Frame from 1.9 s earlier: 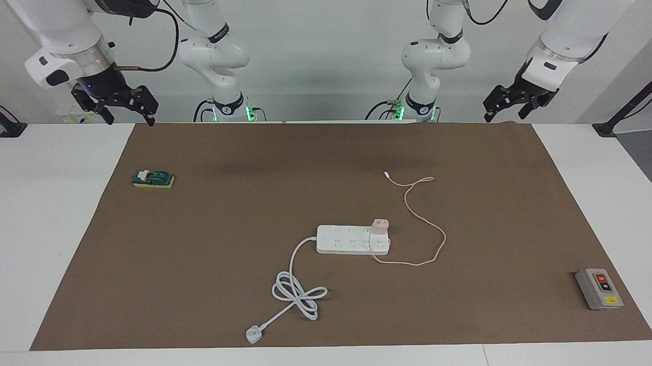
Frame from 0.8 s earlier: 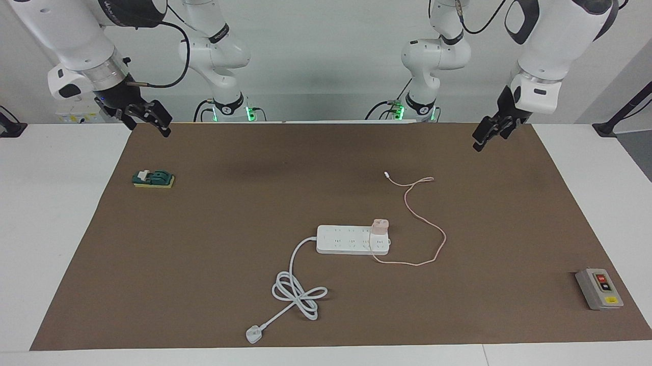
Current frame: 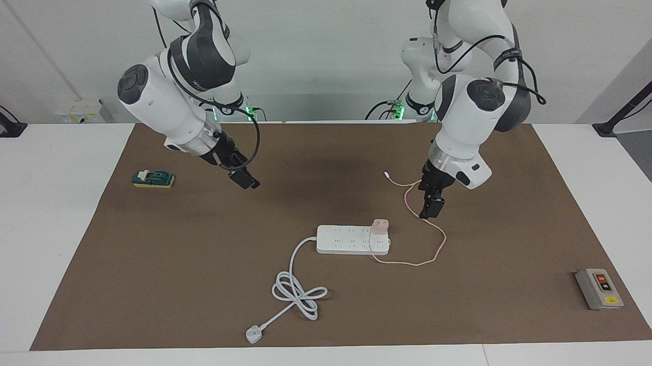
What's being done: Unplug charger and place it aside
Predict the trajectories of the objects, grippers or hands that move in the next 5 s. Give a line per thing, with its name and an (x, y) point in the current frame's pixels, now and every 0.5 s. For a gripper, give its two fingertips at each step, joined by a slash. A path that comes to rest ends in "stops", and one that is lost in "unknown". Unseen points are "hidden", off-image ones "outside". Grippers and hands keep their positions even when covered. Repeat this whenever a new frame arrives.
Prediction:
robot's left gripper: (425, 217)/(422, 191) (406, 233)/(402, 205) (394, 240)/(389, 211) (390, 240)/(384, 213) (390, 242)/(384, 216) (385, 240)/(378, 215) (381, 237)/(375, 214) (383, 234)/(380, 222) stops
robot's right gripper: (246, 163)/(257, 186) (298, 188)/(297, 216) (312, 209)/(312, 236) (322, 217)/(322, 243) (331, 223)/(333, 248) (329, 226)/(330, 251) stops

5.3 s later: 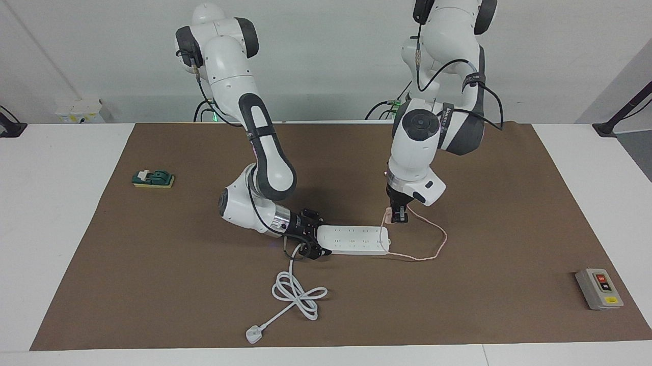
pink charger with cable: (394, 215) (408, 207) (425, 195) (433, 174) (436, 164) (445, 172) (455, 181) (466, 181) (472, 181) stops
robot's left gripper: (395, 222)/(394, 213) (408, 214)/(412, 206) (422, 199)/(430, 194) (439, 173)/(448, 170) (422, 163)/(431, 163) (445, 179)/(454, 179) (450, 182)/(458, 182) (460, 181)/(479, 180) (474, 176)/(499, 174) (484, 167)/(510, 165) (506, 141)/(535, 136)
robot's right gripper: (328, 228)/(330, 252) (329, 228)/(331, 252) (334, 224)/(335, 249) (312, 210)/(313, 237) (265, 190)/(269, 216) (222, 179)/(241, 194) (151, 171)/(185, 172) (127, 133)/(164, 131) (124, 123)/(161, 121) (125, 133)/(163, 132) (121, 123)/(159, 122)

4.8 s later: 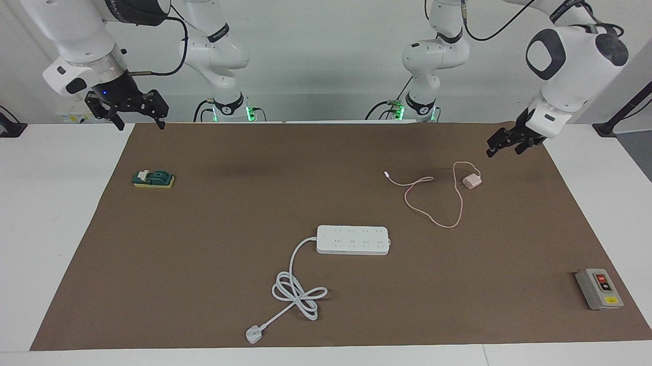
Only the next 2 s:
robot's left gripper: (492, 154)/(518, 151) (509, 141)/(539, 137) (490, 148)/(522, 146) (490, 148)/(522, 146) (484, 149)/(516, 148)

